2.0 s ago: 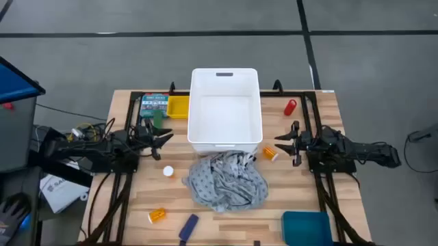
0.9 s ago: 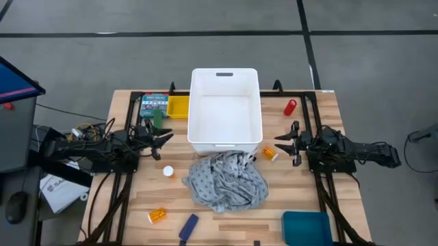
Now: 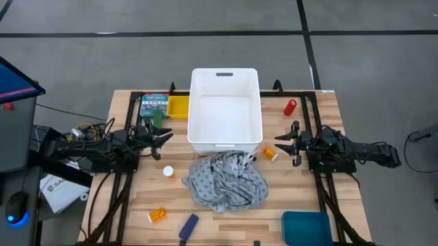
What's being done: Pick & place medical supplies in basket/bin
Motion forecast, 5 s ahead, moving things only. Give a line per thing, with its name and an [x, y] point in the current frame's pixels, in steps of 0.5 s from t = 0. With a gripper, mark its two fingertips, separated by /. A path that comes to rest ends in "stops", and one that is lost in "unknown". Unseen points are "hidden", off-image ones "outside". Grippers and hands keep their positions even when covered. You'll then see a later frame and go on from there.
robot's left gripper: [172, 129]/[173, 133] [165, 118]/[166, 119] [166, 118]/[166, 118] [164, 114]/[164, 114] [149, 91]/[154, 95] [135, 83]/[152, 88] [141, 123]/[156, 122] [147, 118]/[161, 118] [149, 121]/[161, 121] [151, 123]/[163, 124] [153, 125]/[161, 125]
robot's right gripper: [274, 144]/[274, 139] [274, 144]/[274, 138] [275, 139]/[276, 133] [280, 124]/[279, 123] [289, 119]/[287, 117] [292, 117]/[289, 115] [295, 115]/[292, 114] [303, 111]/[299, 110] [307, 110]/[302, 108] stops

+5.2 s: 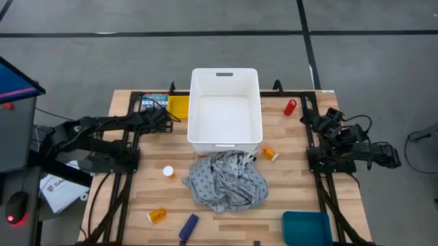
green bandage roll: hidden [167, 124] [173, 141] [183, 153] [196, 154] [205, 137] [208, 134] [206, 132] [207, 129] stops
robot's left gripper: [154, 125]/[160, 125] [166, 133]/[171, 134] [171, 150]/[173, 152] [184, 162]/[183, 164] [197, 166]/[196, 169] [208, 141]/[208, 146] [210, 139]/[210, 144] [210, 137]/[210, 142] [211, 134]/[211, 139] stops
robot's right gripper: [308, 110]/[303, 108] [309, 111]/[304, 108] [310, 111]/[304, 109] [304, 115]/[300, 110] [273, 126]/[268, 118] [243, 127]/[239, 120] [214, 135]/[212, 127] [208, 134]/[206, 126] [208, 133]/[206, 125] [203, 136]/[201, 129] [202, 133]/[200, 128]

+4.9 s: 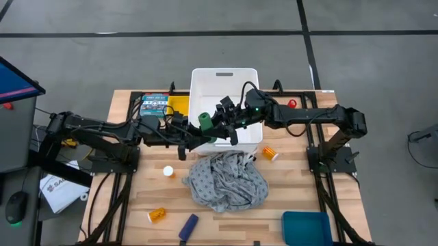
green bandage roll: [207, 128] [208, 128] [212, 132] [231, 165] [266, 202] [287, 215] [301, 222] [302, 227] [299, 229] stops
robot's left gripper: [211, 133]/[211, 137] [211, 134]/[211, 140] [203, 137]/[203, 143] [187, 132]/[187, 139] [185, 134]/[185, 142] [186, 132]/[185, 140] [184, 117]/[186, 125] [198, 123]/[200, 130] [201, 124]/[202, 131] [201, 127]/[202, 134] [200, 132]/[200, 139]
robot's right gripper: [202, 133]/[200, 128] [202, 131]/[200, 126] [204, 135]/[202, 130] [228, 173]/[225, 171] [265, 212]/[265, 207] [285, 223]/[288, 217] [300, 229]/[305, 225] [299, 232]/[304, 227] [296, 231]/[301, 227] [295, 231]/[304, 224] [285, 210]/[295, 204]

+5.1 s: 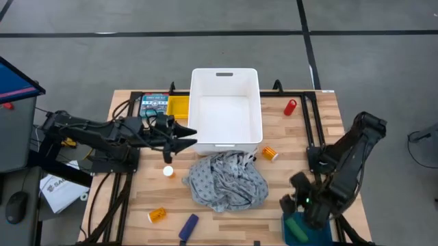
red bandage roll: [290, 107] [290, 107] [290, 107] [290, 107] [290, 107] [290, 107] [290, 107] [290, 107] [290, 107] [291, 108] [292, 120]
robot's left gripper: [197, 133]/[197, 141] [191, 132]/[191, 140] [192, 124]/[193, 135] [193, 120]/[193, 131] [192, 114]/[194, 125] stops
robot's right gripper: [282, 201]/[292, 196] [283, 146]/[295, 143] [289, 115]/[301, 115] [284, 105]/[296, 104] [285, 103]/[298, 102] [283, 105]/[296, 103] [284, 105]/[297, 102] [286, 104]/[295, 103] [287, 104]/[294, 103] [288, 103]/[294, 102] [288, 113]/[294, 112]

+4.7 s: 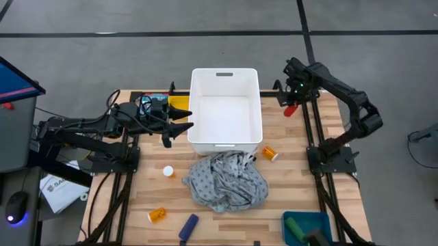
red bandage roll: [292, 109] [292, 127] [298, 158] [305, 189] [312, 213] [318, 223] [310, 223] [303, 220] stops
robot's left gripper: [193, 113]/[194, 123] [193, 116]/[194, 126] [194, 119]/[194, 129] [194, 120]/[193, 131] [194, 121]/[193, 132] [194, 121]/[193, 132] [194, 121]/[193, 132] [194, 121]/[193, 132] [188, 155]/[182, 167] [182, 186]/[178, 200] [179, 216]/[182, 229]
robot's right gripper: [289, 106]/[295, 105] [291, 124]/[297, 123] [295, 154]/[302, 152] [302, 186]/[309, 184] [312, 214]/[319, 211] [322, 228]/[332, 222] [314, 230]/[326, 223] [289, 213]/[300, 207] [275, 202]/[285, 196] [281, 206]/[290, 199] [284, 209]/[291, 201]

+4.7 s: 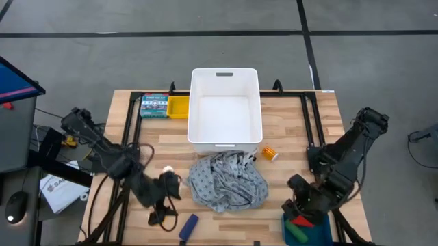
dark blue bandage roll: [189, 227] [189, 227] [189, 227] [189, 227] [189, 227] hidden [212, 197] [220, 187] [227, 177] stops
robot's left gripper: [180, 200]/[178, 215] [181, 224]/[186, 237] [186, 215]/[194, 226] [185, 218]/[194, 228] [190, 218]/[195, 224] [197, 218]/[201, 222] [212, 185]/[215, 189] [226, 166]/[228, 170] stops
robot's right gripper: [284, 210]/[293, 203] [281, 206]/[289, 199] [278, 203]/[285, 196] [278, 203]/[285, 196] [277, 202]/[285, 195] [276, 201]/[283, 194] [259, 198]/[263, 191] [245, 188]/[248, 182] [224, 187]/[227, 181] stops

